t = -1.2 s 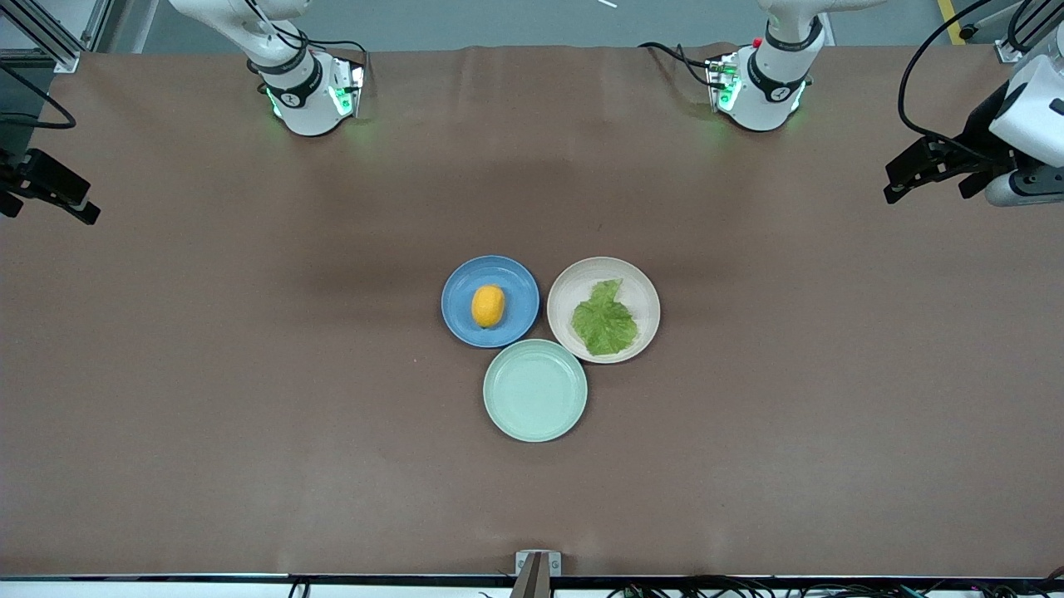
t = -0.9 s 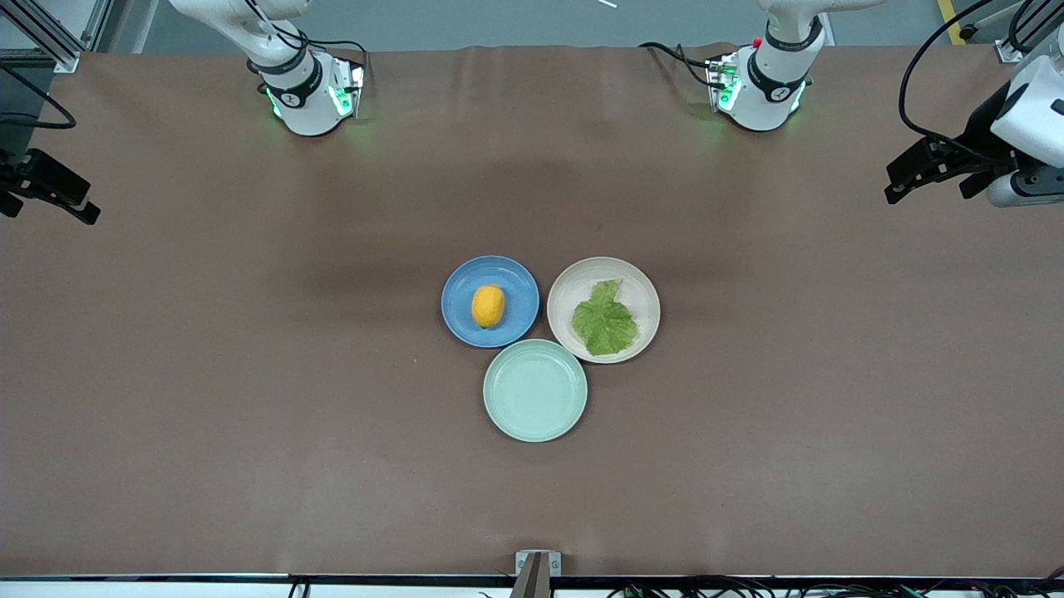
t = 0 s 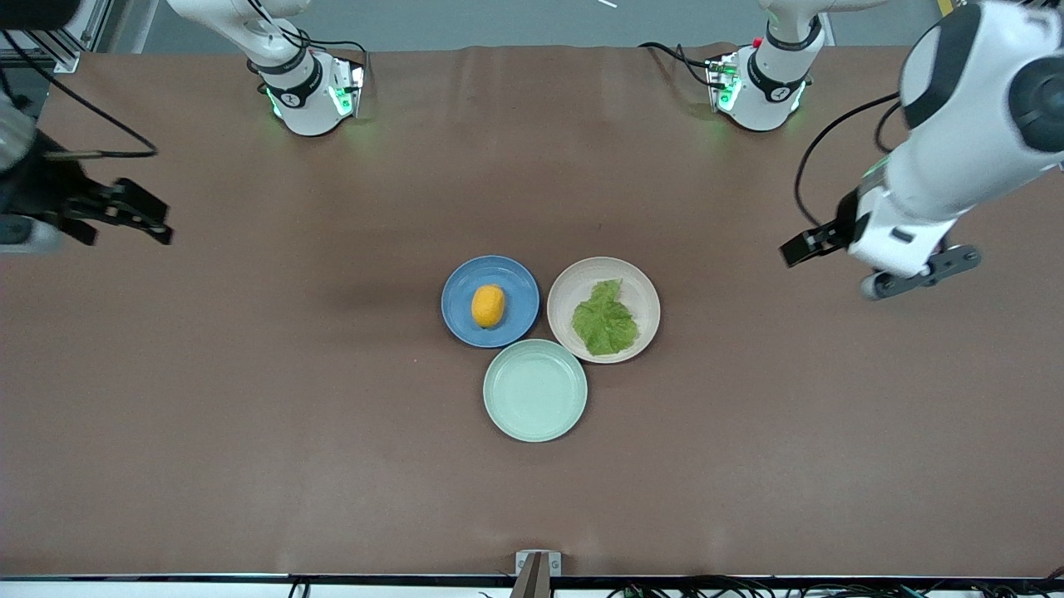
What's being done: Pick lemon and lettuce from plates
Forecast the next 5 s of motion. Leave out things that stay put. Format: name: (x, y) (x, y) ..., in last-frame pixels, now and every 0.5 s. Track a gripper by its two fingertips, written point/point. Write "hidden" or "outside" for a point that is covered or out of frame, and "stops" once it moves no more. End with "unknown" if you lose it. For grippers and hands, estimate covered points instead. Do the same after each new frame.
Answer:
yellow lemon: (487, 306) (487, 306) (487, 306) (487, 306) (489, 305) (475, 302) (389, 301) (244, 313) (233, 336) (240, 342) (246, 344)
green lettuce leaf: (604, 319) (604, 319) (604, 319) (604, 319) (604, 319) (605, 321) (625, 326) (695, 335) (767, 343) (783, 350) (786, 358)
robot's left gripper: (788, 262)/(843, 242) (685, 306)/(720, 270) (632, 319)/(650, 279) (617, 321)/(624, 283) (614, 327)/(616, 293) (614, 321)/(614, 313) (630, 325)/(630, 323) (715, 339)/(716, 337) (785, 346)/(785, 344) (804, 353)/(806, 349) (803, 368)/(815, 342)
robot's right gripper: (100, 238)/(170, 238) (311, 267)/(369, 266) (422, 305)/(468, 309) (456, 304)/(498, 311) (468, 303)/(505, 309) (478, 302)/(504, 306) (376, 283)/(408, 288) (225, 309)/(255, 309) (219, 334)/(247, 334) (233, 344)/(260, 344) (206, 333)/(250, 332)

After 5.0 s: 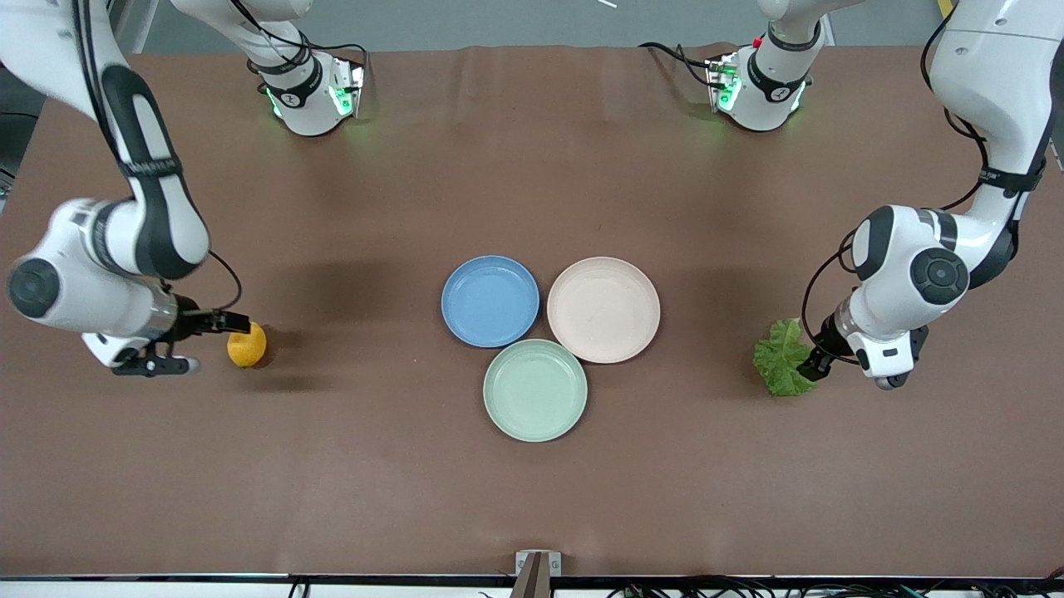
robot's left gripper: (803, 370)/(817, 343) (832, 365)/(870, 338) (886, 342)/(942, 321) (916, 295)/(981, 273) (924, 247)/(997, 235) (914, 203)/(985, 196) (890, 195)/(958, 191) stops
robot's right gripper: (202, 331)/(246, 329) (127, 278)/(182, 274) (47, 253)/(115, 250) (23, 222)/(95, 219) (1, 214)/(77, 212) stops

